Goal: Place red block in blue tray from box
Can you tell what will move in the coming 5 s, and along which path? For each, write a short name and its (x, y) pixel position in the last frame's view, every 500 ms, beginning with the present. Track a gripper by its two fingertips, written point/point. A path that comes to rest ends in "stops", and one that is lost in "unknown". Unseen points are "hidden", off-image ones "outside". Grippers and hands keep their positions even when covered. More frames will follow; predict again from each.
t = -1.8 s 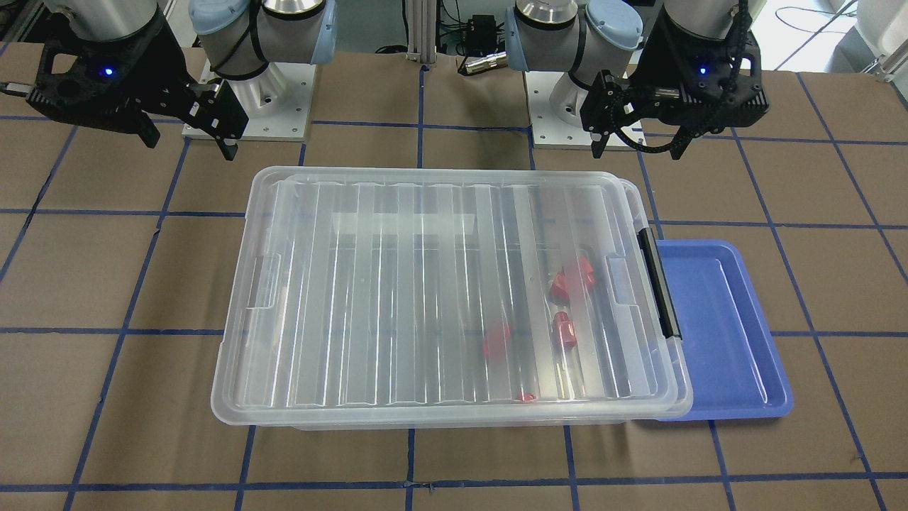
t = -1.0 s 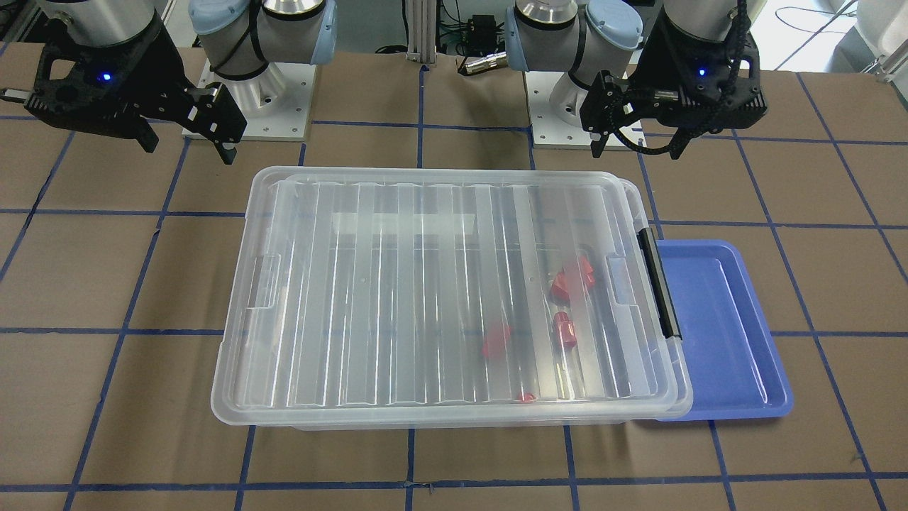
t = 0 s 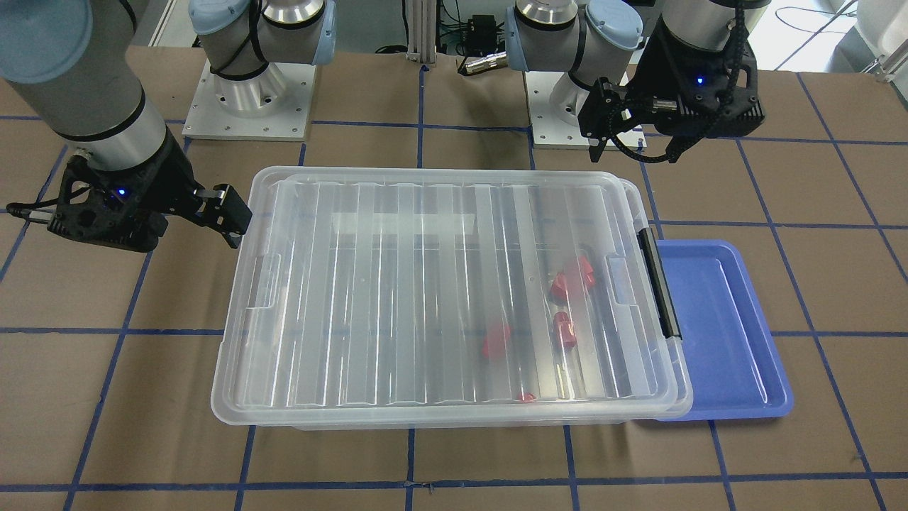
clear plastic box lid: (443, 291) (443, 291) (443, 291) (442, 291) (440, 291) (432, 291) (418, 291) (388, 291) (351, 290) (323, 289) (309, 289)
robot's left gripper: (664, 161)/(595, 160) (663, 162)/(594, 162) (663, 161)/(593, 161) (663, 161)/(593, 160) (663, 161)/(593, 160) (662, 163)/(593, 163) (661, 163)/(592, 163) (661, 163)/(591, 163) (661, 162)/(591, 162) (661, 163)/(592, 163) (667, 187)/(596, 188)
robot's right gripper: (235, 242)/(167, 231) (245, 281)/(181, 270) (250, 290)/(187, 279) (242, 295)/(181, 283) (243, 294)/(182, 282) (244, 294)/(184, 282) (219, 297)/(158, 287) (178, 299)/(117, 287) (144, 296)/(80, 287) (116, 292)/(51, 287) (104, 291)/(38, 288)

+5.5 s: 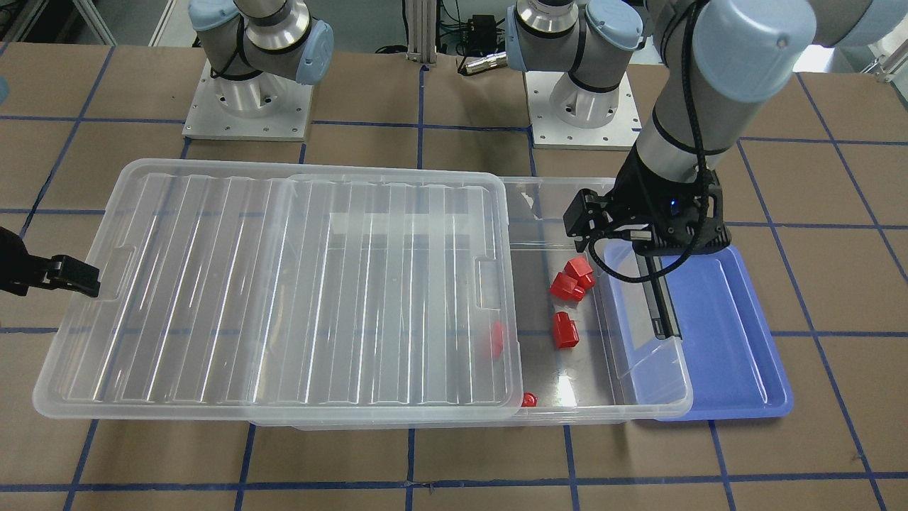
red block: (565, 331) (565, 331) (565, 331) (565, 331) (565, 331) (565, 331) (565, 331) (565, 329) (568, 315) (597, 297) (655, 277)
robot's left gripper: (645, 246)/(581, 249) (627, 300)/(567, 302) (608, 316)/(553, 318) (601, 325)/(548, 329) (591, 320)/(542, 327) (583, 322)/(542, 328) (575, 340)/(548, 344) (572, 341)/(554, 343) (575, 330)/(556, 333) (588, 304)/(568, 306) (663, 280)/(641, 280)
robot's right gripper: (92, 290)/(26, 288) (86, 285)/(18, 283) (70, 222)/outside (76, 192)/(1, 185) (77, 193)/(2, 186) (77, 193)/(1, 187) (77, 193)/(1, 187) (77, 194)/(1, 187) (84, 196)/(10, 189) stops

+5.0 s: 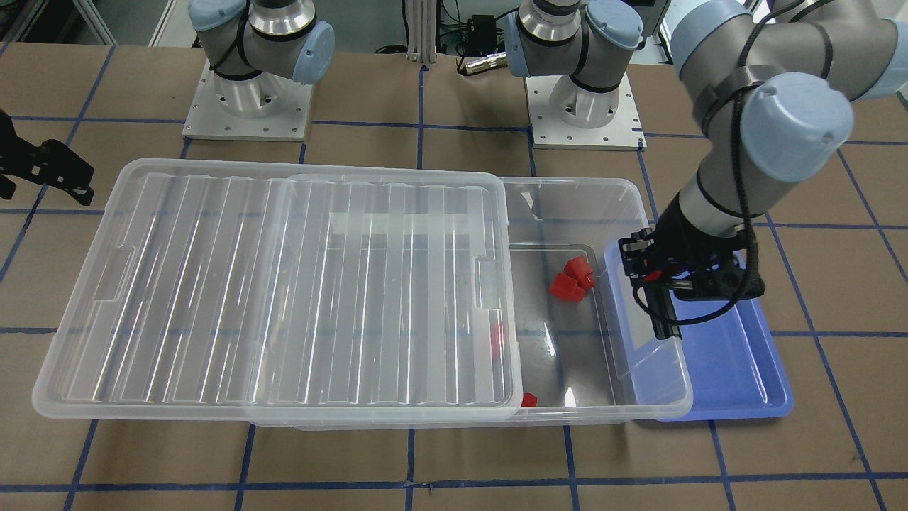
clear plastic box lid: (295, 288) (295, 288) (295, 288) (295, 288) (295, 288) (295, 288) (295, 288) (300, 288) (336, 289) (378, 290) (421, 291)
red block: (653, 275) (677, 291) (702, 308) (704, 320) (701, 329) stops
robot's left gripper: (654, 281)/(632, 282) (737, 278)/(717, 277) (724, 314)/(707, 313) (709, 330)/(692, 330) (741, 313)/(699, 314) (770, 242)/(709, 243) (689, 186)/(620, 186) (658, 186)/(591, 184) stops
robot's right gripper: (86, 199)/(13, 192) (85, 225)/(14, 218) (78, 265)/(7, 259) (56, 265)/outside (54, 277)/outside (62, 279)/outside (74, 276)/(8, 274) (90, 277)/(24, 276) (112, 279)/(47, 279) (160, 285)/(96, 281) (213, 288)/(150, 280)

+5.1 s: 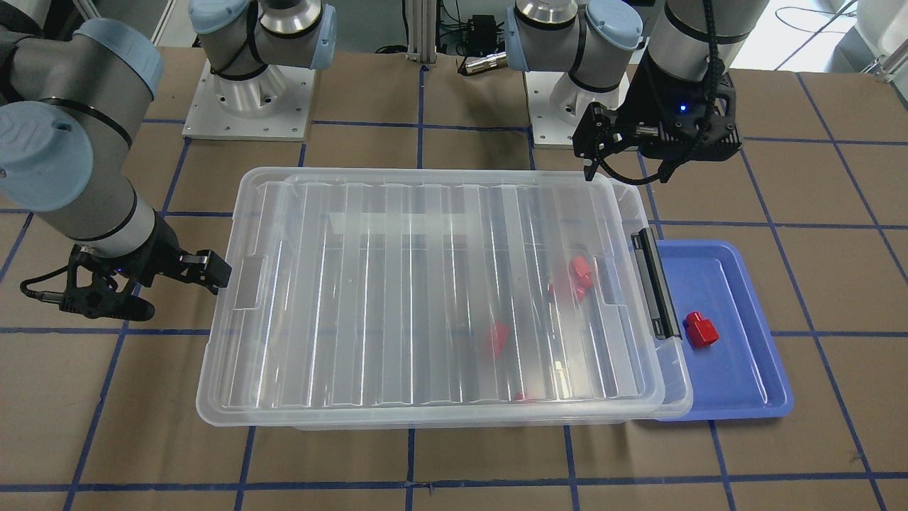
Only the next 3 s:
clear plastic box lid: (428, 291) (437, 290) (446, 290) stops
robot's right gripper: (216, 288)/(153, 280) (233, 285)/(169, 279) (229, 283)/(163, 277) (219, 197)/(145, 190) (244, 159)/(172, 153) stops

